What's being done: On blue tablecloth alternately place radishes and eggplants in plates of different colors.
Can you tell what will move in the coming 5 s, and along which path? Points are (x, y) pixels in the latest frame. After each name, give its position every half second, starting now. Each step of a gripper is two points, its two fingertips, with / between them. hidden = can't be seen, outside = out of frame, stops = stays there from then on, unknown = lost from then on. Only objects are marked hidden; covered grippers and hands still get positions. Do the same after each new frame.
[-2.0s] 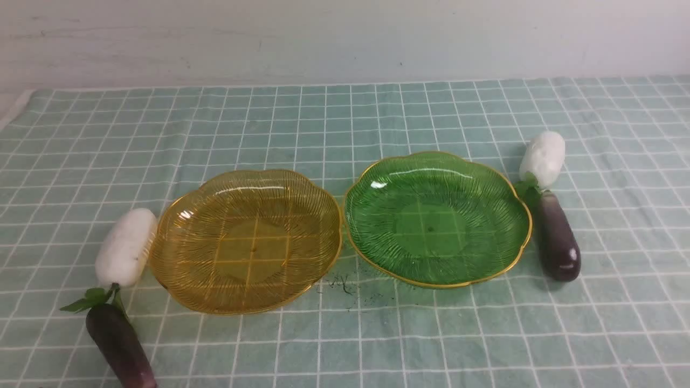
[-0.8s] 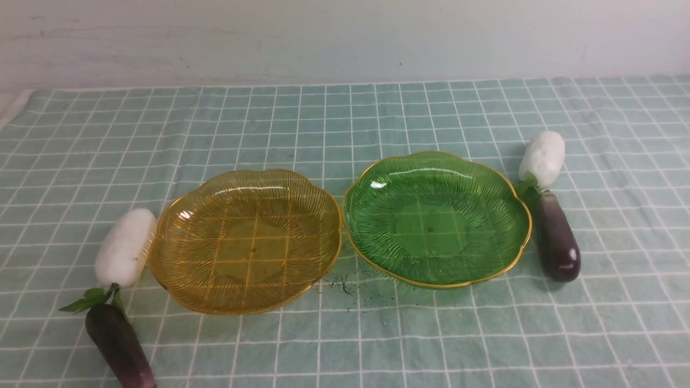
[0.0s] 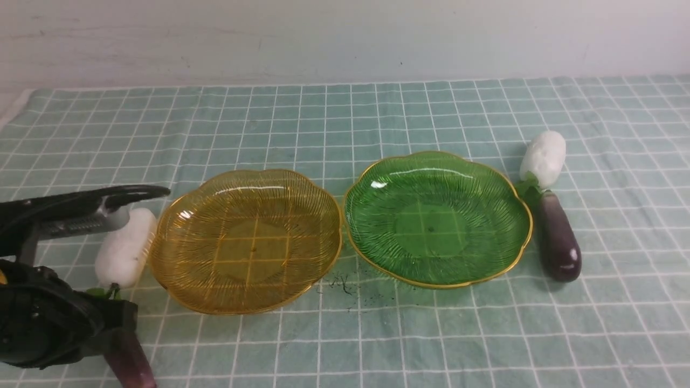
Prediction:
purple eggplant with pale stem: (121, 347) (121, 347) (126, 348) (137, 284) (183, 220) (230, 241) (271, 242) (274, 244) (250, 241) (231, 241) (218, 246)
dark purple eggplant: (558, 236) (558, 236) (558, 236) (558, 236) (563, 230) (532, 209) (357, 180) (295, 213) (286, 235) stops
white radish with long leaves: (124, 252) (124, 252) (127, 251) (129, 252) (127, 252) (128, 252) (129, 251) (129, 249) (129, 249) (129, 250) (123, 225)
robot's left gripper: (108, 346)/(108, 346) (116, 371)/(139, 368) (117, 387)/(154, 379) (127, 335)/(153, 333) (189, 227)/(211, 228) (204, 258)/(241, 261) (132, 202)/(134, 202) (77, 246)/(77, 246) (65, 237)/(105, 230) (93, 245)/(142, 233) (112, 251)/(145, 242)
robot's right gripper: outside outside (648, 259)/(648, 259) (599, 219)/(608, 220) (546, 234)/(585, 237) (547, 198)/(575, 201) (322, 201)/(347, 202) (273, 209)/(303, 213) (281, 191)/(317, 198) (432, 95)/(466, 93) (478, 65)/(515, 56)

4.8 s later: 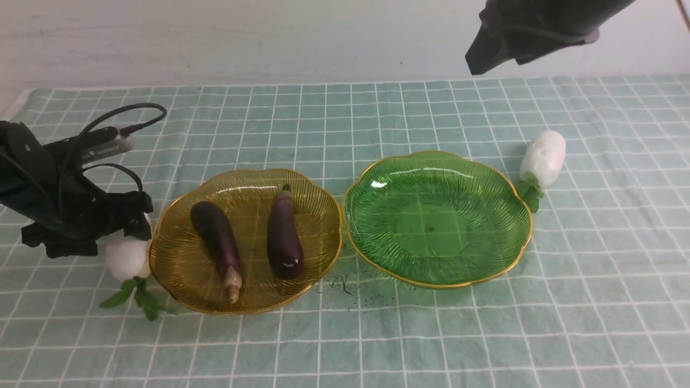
white radish with long leaves: (129, 251) (112, 186) (296, 182) (388, 205) (386, 236) stops
white radish with broad leaves: (541, 164) (541, 164) (541, 164) (559, 150) (590, 126) (528, 138) (450, 208) (446, 219) stops
robot's left gripper: (102, 246)/(148, 233) (92, 215)/(127, 208) (354, 132)/(387, 129) (374, 204)/(420, 204) (368, 131)/(371, 131) (307, 175)/(307, 175) (249, 249)/(249, 249) (153, 247)/(153, 247) (32, 287)/(32, 287) (60, 304)/(60, 304) (31, 314)/(31, 314)
robot's right gripper: (474, 66)/(511, 57) (534, 59)/(571, 49) (598, 97)/(630, 103) (530, 153)/(566, 167) (586, 91)/(620, 103) (471, 151)/(504, 158) (434, 190)/(470, 193) outside outside outside outside

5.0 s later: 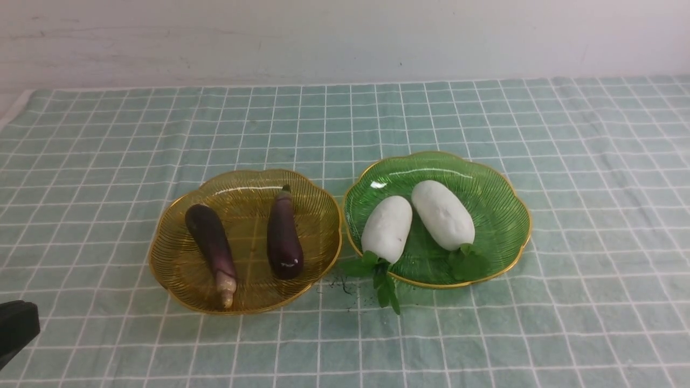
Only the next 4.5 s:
robot's left gripper: (31, 314)/(31, 314) (32, 312)/(32, 312) outside stops

